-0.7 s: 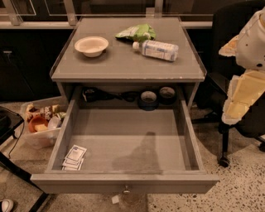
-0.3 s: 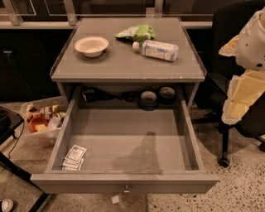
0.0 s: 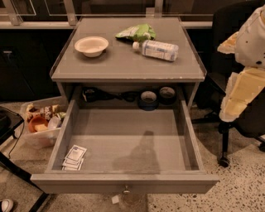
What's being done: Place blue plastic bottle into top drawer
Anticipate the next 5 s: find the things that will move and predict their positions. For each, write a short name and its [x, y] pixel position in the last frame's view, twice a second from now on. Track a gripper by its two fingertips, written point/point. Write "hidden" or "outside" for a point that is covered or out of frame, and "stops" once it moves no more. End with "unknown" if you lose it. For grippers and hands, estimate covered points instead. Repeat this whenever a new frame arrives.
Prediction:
robot gripper: [226, 118]/[219, 49] [198, 99]/[203, 36] [176, 83]/[190, 28] [164, 73]/[181, 25] [158, 71]/[177, 29] [147, 66]/[168, 33] [140, 56]/[160, 30] [137, 49]/[154, 27] [136, 49]/[149, 30] [137, 52]/[146, 35] [138, 52]/[146, 37]

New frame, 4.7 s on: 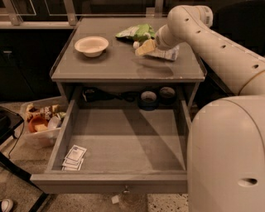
clear plastic bottle with blue and white label: [157, 50] [155, 49] [152, 49] [148, 50] [143, 57] [142, 63] [146, 69] [149, 80] [142, 99] [136, 111] [130, 122]
robot gripper: [137, 53]/[146, 35] [139, 52]/[147, 37] [141, 51]/[147, 40] [142, 51]/[148, 42] [141, 58]/[146, 49] [141, 66]/[147, 56] [147, 72]/[154, 59] [151, 84]/[156, 68] [145, 103]/[147, 86] [138, 114]/[141, 97] [132, 125]/[135, 109]

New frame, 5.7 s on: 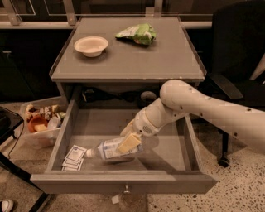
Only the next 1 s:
clear plastic bottle with blue and white label: [116, 148] [112, 154] [108, 161]
robot gripper: [118, 151]/[121, 136] [113, 157]/[118, 143] [109, 164]/[114, 149]

